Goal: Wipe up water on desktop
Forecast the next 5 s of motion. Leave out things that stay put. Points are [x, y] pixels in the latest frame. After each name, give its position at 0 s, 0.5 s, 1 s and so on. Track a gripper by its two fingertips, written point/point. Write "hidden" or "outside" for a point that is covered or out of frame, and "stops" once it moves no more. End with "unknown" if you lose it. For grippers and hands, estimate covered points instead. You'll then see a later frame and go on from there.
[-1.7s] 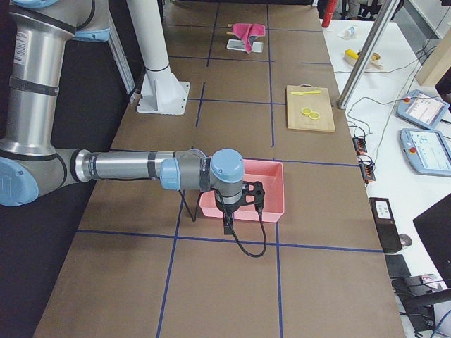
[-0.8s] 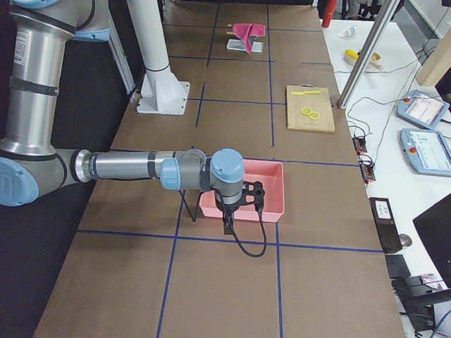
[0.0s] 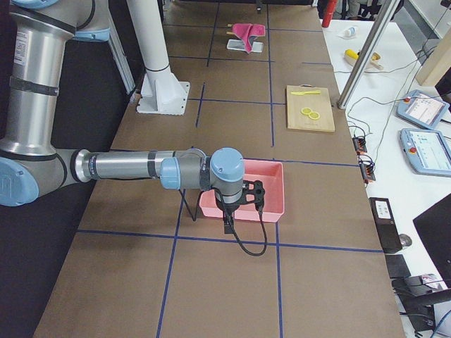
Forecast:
pink cloth: [248, 34] [248, 34] [248, 34] [248, 34] [248, 33] [247, 32] [249, 32] [251, 32] [252, 35] [252, 43] [253, 51]
robot's left gripper: [260, 10]/[258, 15] [254, 18]/[253, 24] [252, 23]/[251, 27] [251, 26]/[250, 28] [250, 26]/[250, 27] [250, 25]/[250, 25] [249, 19]/[249, 19] [253, 19]/[254, 19] [253, 27]/[253, 27] [253, 38]/[254, 38] [250, 43]/[250, 43]
robot's right gripper: [229, 204]/[229, 229] [229, 204]/[229, 229] [229, 204]/[229, 229] [229, 205]/[229, 229] [229, 204]/[229, 229] [229, 204]/[230, 228] [232, 194]/[235, 218] [241, 170]/[251, 190] [251, 136]/[267, 150] [249, 99]/[266, 108] [240, 75]/[257, 82]

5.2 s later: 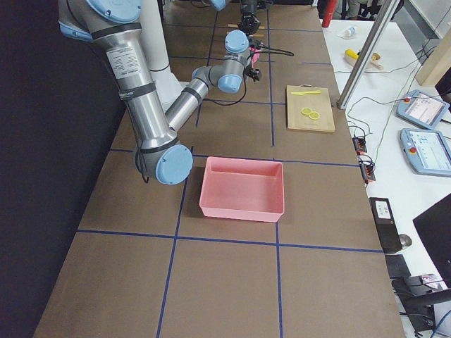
pink cloth: [253, 54] [251, 55] [250, 56] [249, 57] [248, 57] [246, 66] [245, 76] [245, 90] [246, 98] [247, 103] [236, 107]
robot's left gripper: [248, 45]/[248, 45] [243, 47]/[244, 47] [243, 51]/[243, 51] [242, 52]/[242, 51] [242, 51]/[242, 51] [242, 51]/[242, 51] [238, 50]/[247, 49] [240, 44]/[247, 45] [245, 33]/[245, 38] [252, 14]/[247, 19] outside/[247, 3]
robot's right gripper: [238, 73]/[255, 79] [234, 72]/[251, 78] [231, 66]/[247, 72] [230, 64]/[246, 71] [237, 69]/[239, 70] [238, 69]/[238, 69] [239, 73]/[240, 73] [242, 83]/[242, 84] [244, 95]/[244, 95] [243, 97]/[243, 98] [237, 97]/[237, 97]

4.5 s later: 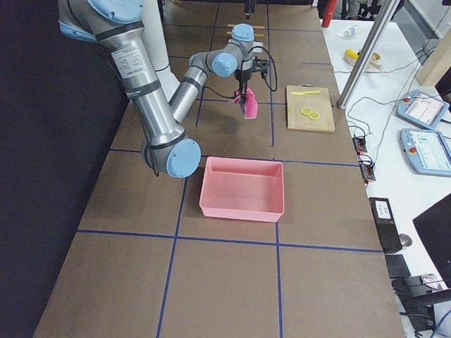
pink cloth: [247, 103] [237, 107] [226, 111] [231, 126] [236, 141] [238, 137] [237, 114] [236, 101] [235, 112] [240, 120] [245, 127]
robot's left gripper: [252, 14]/[247, 20] outside/[247, 3] outside stops
robot's right gripper: [243, 97]/[243, 97] [238, 97]/[237, 97] [221, 105]/[221, 106] [218, 122]/[218, 123] [229, 145]/[229, 146] [232, 142]/[232, 142] [227, 108]/[227, 108] [229, 91]/[229, 92] [226, 113]/[226, 114] [227, 125]/[227, 126] [234, 125]/[234, 125]

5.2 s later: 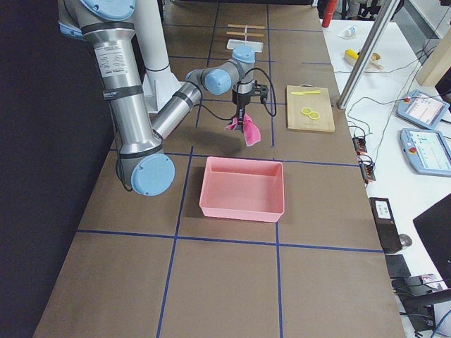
pink cloth: [247, 130] [256, 136] [250, 155] [246, 173] [244, 189] stops
robot's right gripper: [240, 124]/[240, 124] [251, 129]/[251, 130] [242, 152]/[242, 153] [243, 159]/[242, 160] [244, 155]/[242, 165] [239, 162]/[239, 181] [228, 199]/[229, 221] [224, 217]/[224, 241] stops

